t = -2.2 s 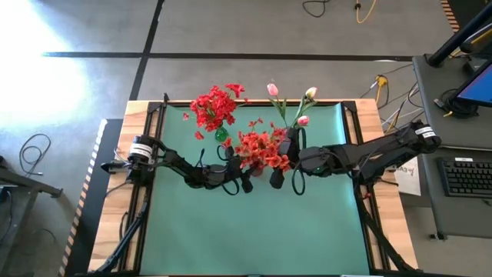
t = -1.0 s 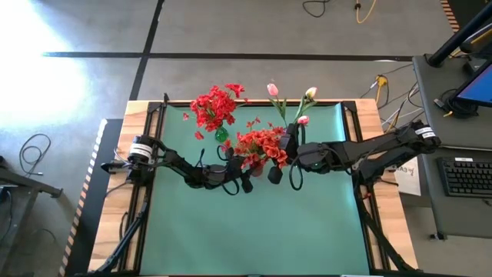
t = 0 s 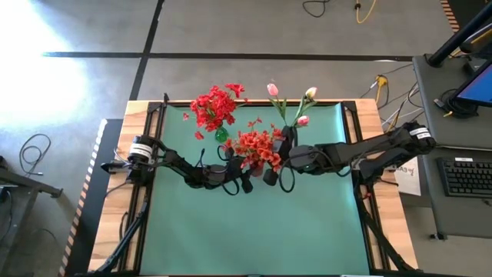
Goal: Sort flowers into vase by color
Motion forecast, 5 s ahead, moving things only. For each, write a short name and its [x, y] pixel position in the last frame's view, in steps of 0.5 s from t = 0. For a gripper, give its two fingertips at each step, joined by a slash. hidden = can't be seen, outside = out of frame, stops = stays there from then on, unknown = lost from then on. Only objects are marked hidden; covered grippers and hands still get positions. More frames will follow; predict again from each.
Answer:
robot's right gripper: [257, 149]/[257, 149] [256, 152]/[256, 151] [255, 154]/[257, 150] [257, 157]/[260, 149] [258, 153]/[259, 152] [257, 152]/[258, 151] [255, 155]/[255, 154] [254, 157]/[255, 156] [254, 158]/[255, 156] [253, 163]/[257, 153] [254, 166]/[259, 153]

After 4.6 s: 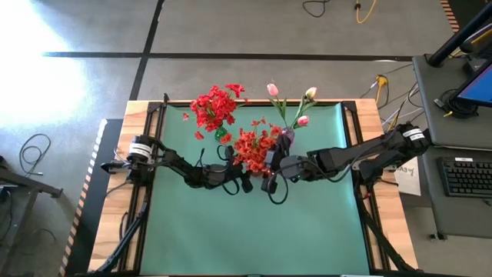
robot's left gripper: [256, 157]/[260, 164] [254, 154]/[260, 164] [254, 154]/[260, 164] [253, 154]/[261, 167] [251, 154]/[259, 168] [251, 156]/[259, 171] [245, 162]/[252, 178] [225, 182]/[229, 201] [207, 188]/[206, 207] [210, 170]/[209, 188] [204, 178]/[203, 179]
robot's right gripper: [253, 164]/[258, 153] [254, 167]/[259, 153] [255, 167]/[259, 152] [258, 169]/[259, 152] [259, 166]/[261, 147] [264, 165]/[267, 145] [280, 166]/[283, 144] [298, 176]/[299, 154] [316, 185]/[315, 164] [319, 183]/[317, 163] [326, 179]/[322, 159]

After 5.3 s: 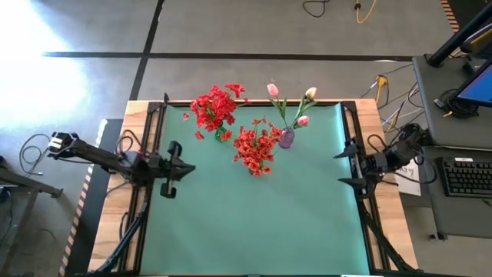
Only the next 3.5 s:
robot's right gripper: [333, 181]/[329, 162] [327, 194]/[322, 175] [325, 196]/[319, 178] stops

